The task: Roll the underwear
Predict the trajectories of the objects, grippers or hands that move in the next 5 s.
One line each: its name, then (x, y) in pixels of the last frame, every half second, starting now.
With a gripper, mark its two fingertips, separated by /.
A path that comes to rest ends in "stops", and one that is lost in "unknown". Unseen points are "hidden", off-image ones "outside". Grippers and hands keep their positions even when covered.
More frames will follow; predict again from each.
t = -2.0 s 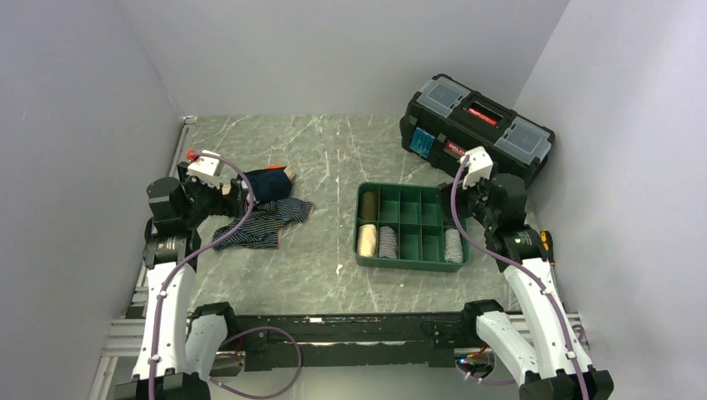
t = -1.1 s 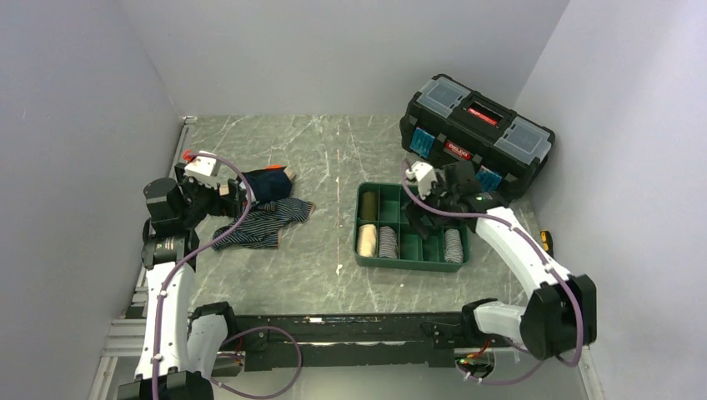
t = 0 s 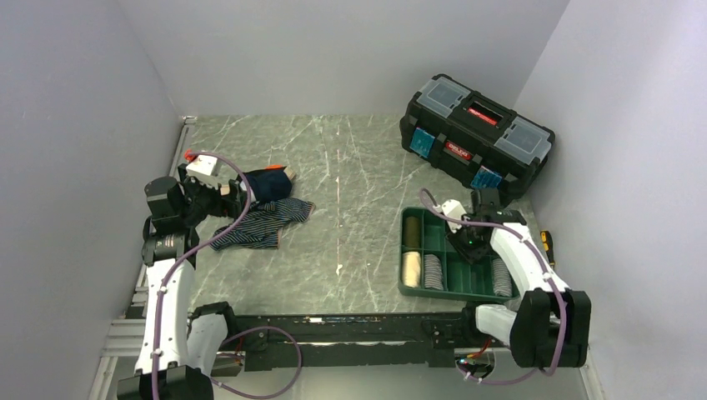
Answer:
green divided organizer tray: (457, 255) (486, 247) stops
dark striped underwear: (262, 223) (262, 223) (247, 220) (227, 216) (215, 215) (216, 216) (312, 218) (327, 218) (329, 218) (331, 219) (344, 223)
navy clothing pile: (261, 186) (261, 186) (247, 184) (228, 181) (216, 182) (210, 183) stops
robot's left gripper: (216, 181)/(248, 192) (215, 180)/(246, 191) (239, 199)/(264, 216) (212, 202)/(218, 203) (186, 202)/(213, 205) (215, 209)/(215, 209) (288, 172)/(306, 195) (275, 205)/(294, 226) (269, 209)/(289, 230) (263, 203)/(284, 224) (238, 179)/(264, 192)
robot's right gripper: (465, 259)/(470, 254) (495, 253)/(501, 248) (455, 231)/(473, 209) (445, 231)/(464, 209) (440, 233)/(458, 212) (436, 237)/(453, 217) (430, 225)/(447, 204) (393, 224)/(405, 203) (363, 211)/(375, 199) (366, 209)/(366, 209) (350, 137)/(350, 137)

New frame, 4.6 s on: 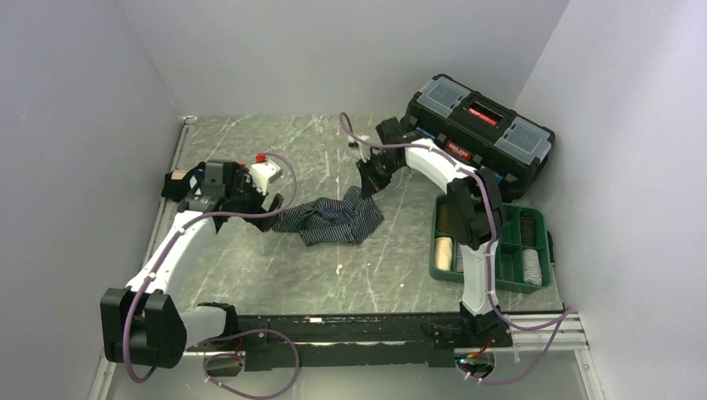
dark striped underwear: (331, 219) (346, 224) (358, 228) (358, 228) (358, 228) (357, 227) (350, 224) (346, 226) stops
robot's left gripper: (256, 200)/(279, 218) (239, 178)/(264, 192) (242, 191)/(266, 207) (291, 215)/(305, 234) (318, 250)/(330, 264) (326, 257)/(326, 257) (308, 224)/(308, 224) (301, 234)/(301, 234) stops
robot's right gripper: (363, 196)/(363, 196) (344, 150)/(344, 150) (386, 261)/(389, 239) (384, 239)/(392, 221) (400, 224)/(411, 208) (398, 226)/(409, 209) (370, 238)/(374, 218) (336, 240)/(340, 221) (324, 234)/(330, 217) (325, 237)/(327, 230) (325, 236)/(329, 221)

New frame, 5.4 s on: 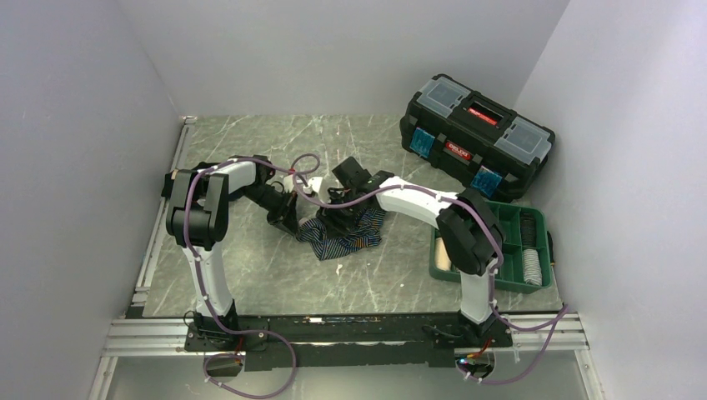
dark striped underwear: (345, 229) (345, 229) (344, 228) (344, 217) (348, 181) (345, 163) (348, 226) stops
robot's left gripper: (301, 236)/(301, 236) (300, 236)/(300, 236) (300, 236)/(300, 236) (300, 221)/(300, 221) (304, 169)/(304, 169) (306, 127)/(306, 127) (305, 264)/(307, 265) (294, 235)/(300, 237) (291, 188)/(303, 188) (308, 191)/(317, 189) (308, 197)/(318, 194)
robot's right gripper: (328, 237)/(331, 226) (329, 241)/(331, 234) (331, 234)/(332, 233) (352, 218)/(352, 218) (386, 165)/(386, 165) (391, 111)/(391, 111) (393, 254)/(395, 243) (391, 236)/(397, 220) (363, 176)/(374, 167) (348, 184)/(356, 178) (355, 179)/(363, 174)

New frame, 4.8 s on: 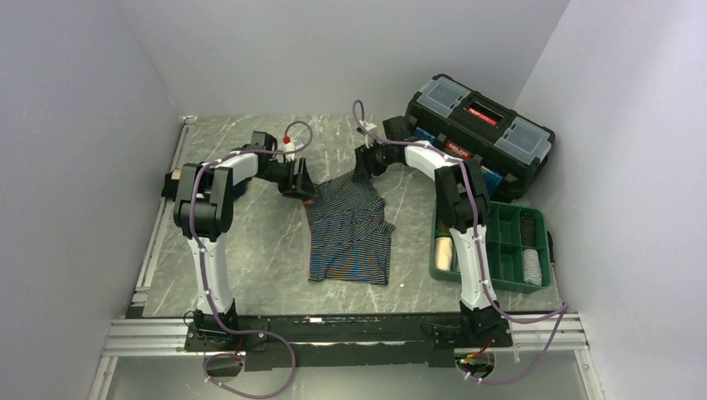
robot's right gripper: (353, 180)/(361, 176) (355, 173)/(364, 168) (361, 171)/(371, 163) (372, 227)/(377, 212) (357, 263)/(356, 244) (323, 272)/(321, 253) (314, 283)/(311, 266) (313, 290)/(310, 274) (318, 296)/(314, 279) (330, 305)/(325, 289) (339, 275)/(337, 259)

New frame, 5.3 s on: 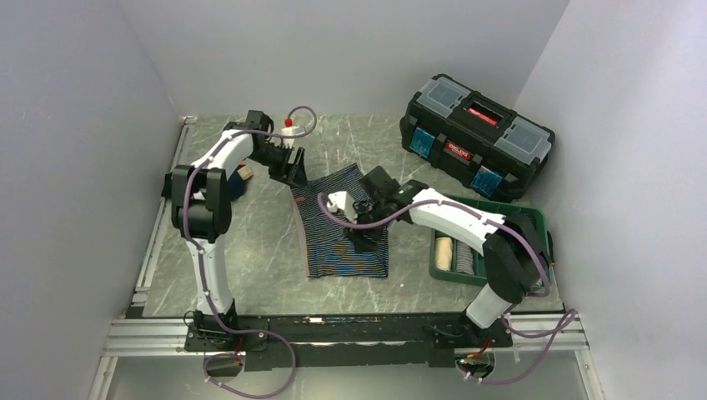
robot's left gripper: (297, 185)/(310, 188) (298, 208)/(307, 214) (298, 221)/(306, 228) (302, 225)/(311, 234) (307, 227)/(313, 249) (330, 257)/(325, 278) (324, 267)/(322, 275) (321, 268)/(321, 268) (321, 251)/(321, 251) stops
robot's right gripper: (356, 251)/(357, 235) (365, 204)/(371, 195) (364, 201)/(371, 197) (368, 193)/(377, 188) (385, 199)/(395, 186) (398, 225)/(408, 212) (400, 229)/(411, 216) (406, 236)/(414, 219) (400, 270)/(402, 249) (391, 271)/(390, 255) (393, 272)/(392, 262)

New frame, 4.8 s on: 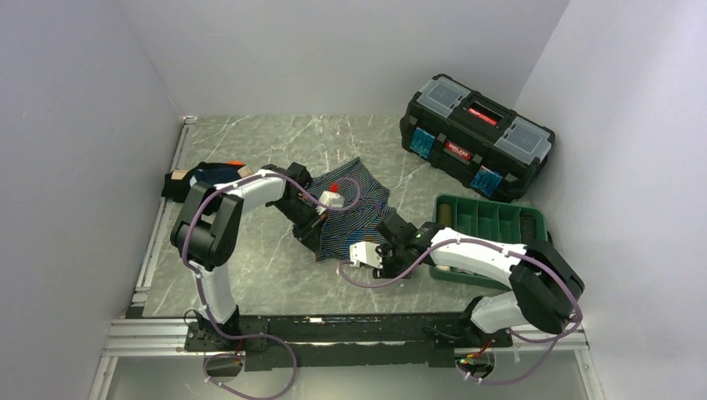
dark striped underwear: (352, 214) (352, 214) (349, 220) (346, 236) (346, 229) (345, 223) (343, 220) stops
robot's left gripper: (321, 253)/(321, 253) (320, 254)/(320, 254) (315, 263)/(315, 263) (307, 283)/(307, 283) (304, 230)/(304, 230) (294, 210)/(294, 210) (296, 202)/(296, 202) (296, 206)/(296, 206) (291, 203)/(299, 206) (290, 198)/(303, 205) (307, 230)/(314, 235)
robot's right gripper: (393, 274)/(392, 262) (392, 269)/(392, 264) (392, 274)/(392, 274) (392, 288)/(392, 288) (389, 229)/(389, 229) (376, 198)/(376, 198) (374, 189)/(374, 189) (371, 188)/(371, 186) (378, 193)/(381, 185) (389, 202)/(398, 188) (386, 233)/(394, 222)

